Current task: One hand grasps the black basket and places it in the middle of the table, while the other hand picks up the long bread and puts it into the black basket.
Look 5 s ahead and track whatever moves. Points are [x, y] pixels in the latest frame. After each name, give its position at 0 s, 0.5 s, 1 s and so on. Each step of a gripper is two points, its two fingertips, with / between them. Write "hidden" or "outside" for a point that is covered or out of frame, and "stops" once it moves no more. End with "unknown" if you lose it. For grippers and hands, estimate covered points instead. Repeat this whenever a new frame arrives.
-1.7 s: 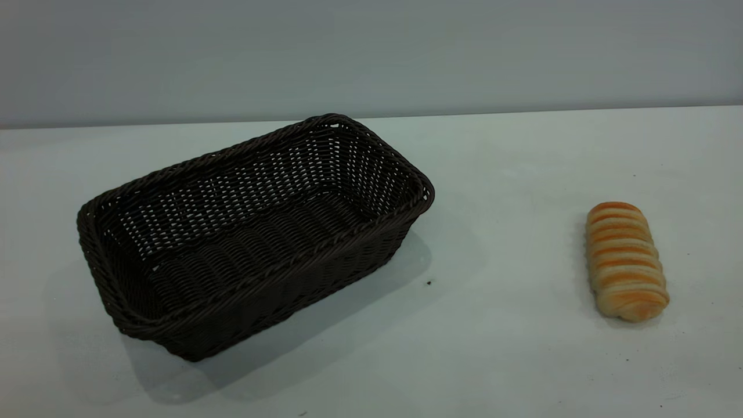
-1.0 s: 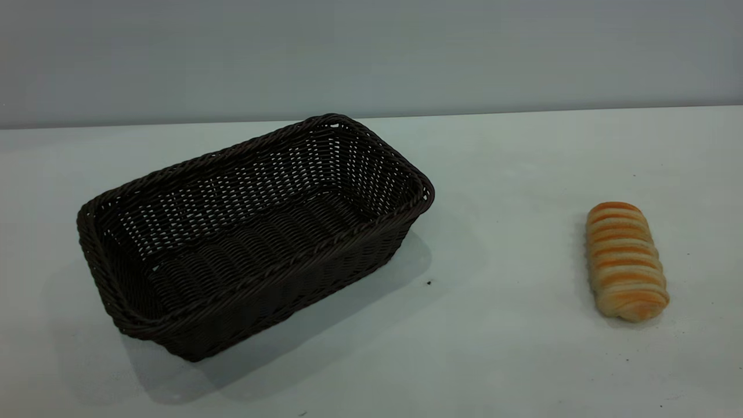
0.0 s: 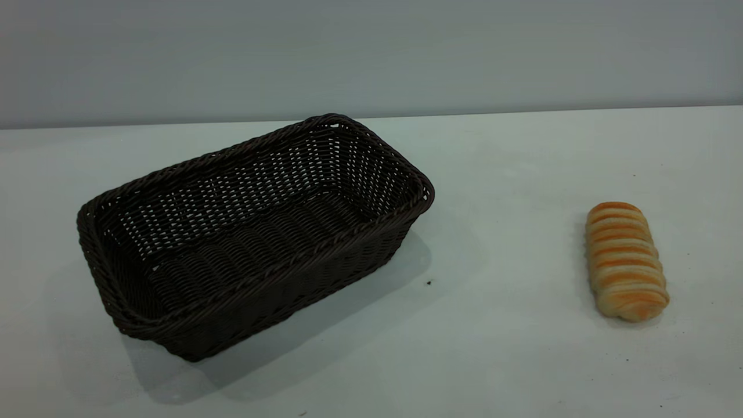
black wicker basket: [255, 236] [255, 236] [255, 236] [255, 236] [255, 236] [279, 233] [303, 236] [318, 245] [346, 266] [351, 269] [355, 267]
robot's left gripper: outside outside outside [5, 234]/[81, 220] [71, 287]/[138, 275] [120, 302]/[160, 292] [153, 258]/[168, 256] [174, 253]/[187, 252] [206, 279]/[220, 277] [196, 251]/[252, 243] [191, 176]/[237, 173]
robot's right gripper: outside outside outside outside outside outside outside outside outside [701, 176]/outside [659, 220]/[721, 218]

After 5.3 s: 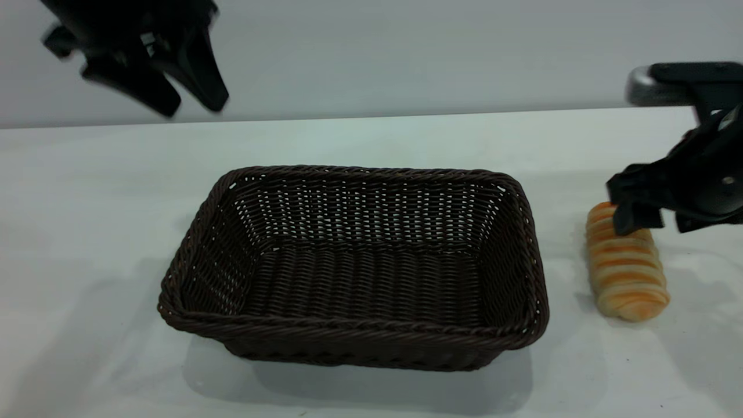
long ridged bread: [626, 261] [623, 256] [629, 179] [569, 139] [472, 187] [451, 248] [428, 279] stops
robot's left gripper: [176, 107]/[224, 101] outside outside outside outside outside outside outside outside outside outside
robot's right gripper: [623, 225]/[678, 222] [607, 263]/[650, 260] [636, 219]/[641, 218] [565, 132]/[571, 131] [449, 174]/[458, 170] [434, 183]/[471, 163] [561, 74]/[605, 61] [686, 60]/[740, 49] outside outside outside

